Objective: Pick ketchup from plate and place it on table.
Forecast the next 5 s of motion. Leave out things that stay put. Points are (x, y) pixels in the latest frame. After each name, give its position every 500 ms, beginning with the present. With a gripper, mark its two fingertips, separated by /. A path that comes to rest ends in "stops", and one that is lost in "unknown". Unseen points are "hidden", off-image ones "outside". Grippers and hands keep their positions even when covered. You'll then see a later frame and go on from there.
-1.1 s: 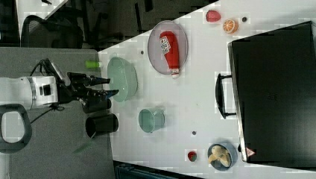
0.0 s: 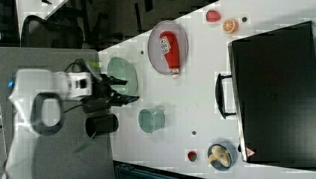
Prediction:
red ketchup bottle: (170, 52) (170, 52) (170, 52) (170, 52) (170, 51) (171, 50) (165, 52) (148, 61) (131, 71) (155, 88) (187, 107)
black robot gripper: (127, 83)/(139, 98) (138, 75)/(152, 86) (149, 67)/(163, 74) (155, 60)/(168, 65) (161, 53)/(174, 55) (165, 47)/(178, 48) (160, 50)/(171, 51) (143, 60)/(155, 61) (126, 71)/(139, 71) (150, 88)/(162, 90) (181, 107)/(193, 110)

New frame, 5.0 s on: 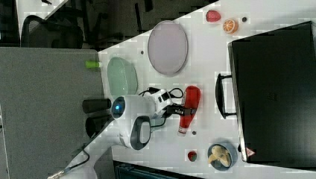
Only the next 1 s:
red ketchup bottle: (189, 109) (189, 100) (191, 100)
black robot gripper: (184, 109)/(196, 111) (182, 101)/(196, 103) (169, 93)/(185, 99)

